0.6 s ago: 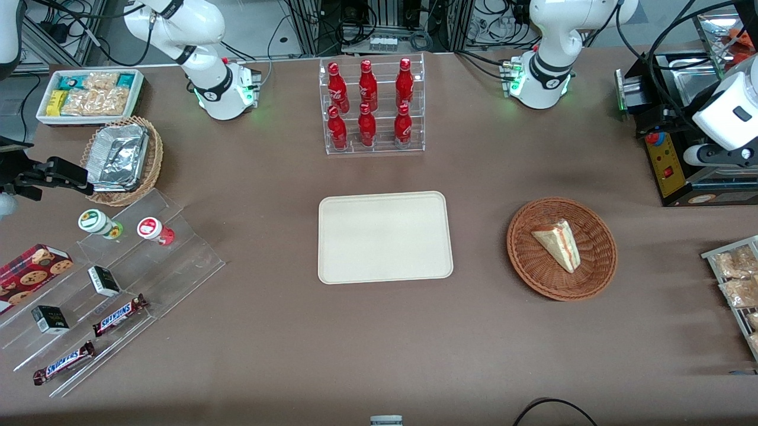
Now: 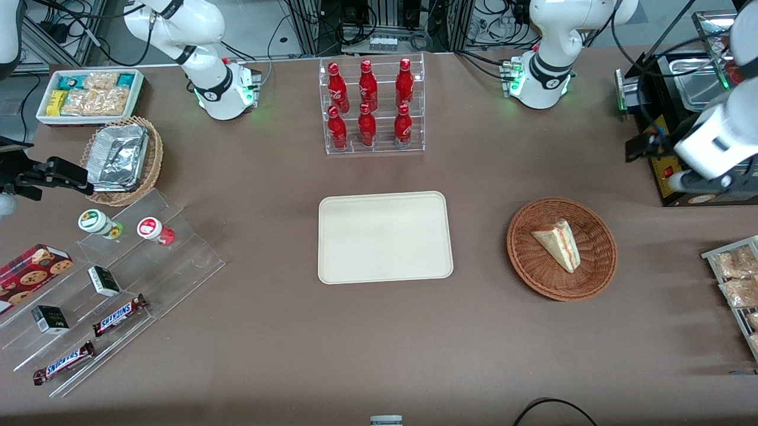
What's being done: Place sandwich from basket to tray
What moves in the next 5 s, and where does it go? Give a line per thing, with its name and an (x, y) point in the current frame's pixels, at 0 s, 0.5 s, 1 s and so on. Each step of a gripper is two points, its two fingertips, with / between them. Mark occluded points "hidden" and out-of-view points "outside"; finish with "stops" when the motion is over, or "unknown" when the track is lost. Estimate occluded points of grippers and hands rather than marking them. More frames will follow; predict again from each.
triangular sandwich: (559, 244) (559, 244) (559, 244) (559, 245) (559, 246) (559, 247) (559, 247) (561, 244) (520, 243) (470, 242) (421, 240)
gripper: (630, 156)/(678, 158) (602, 196)/(644, 197) (586, 218)/(624, 213) (555, 235)/(587, 221) (550, 241)/(580, 226) (546, 239)/(574, 225) (549, 239)/(566, 229) (556, 233)/(564, 229) (539, 223)/(545, 220) (470, 218)/(476, 217) (418, 219)/(424, 220)

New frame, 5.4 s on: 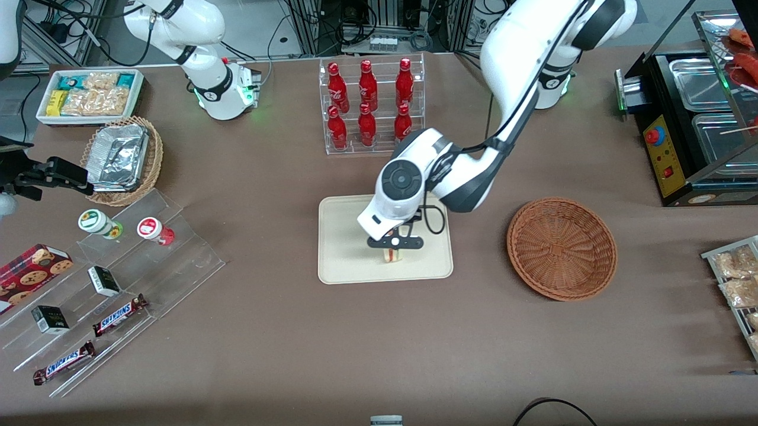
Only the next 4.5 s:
gripper: (390, 222)/(395, 222) (386, 225)/(391, 225) (385, 227)/(390, 226) (385, 229)/(390, 228) (371, 231)/(398, 229) (370, 220)/(405, 220) (418, 219)/(457, 219) (479, 219)/(521, 220) (537, 211)/(579, 213) (573, 183)/(615, 185)

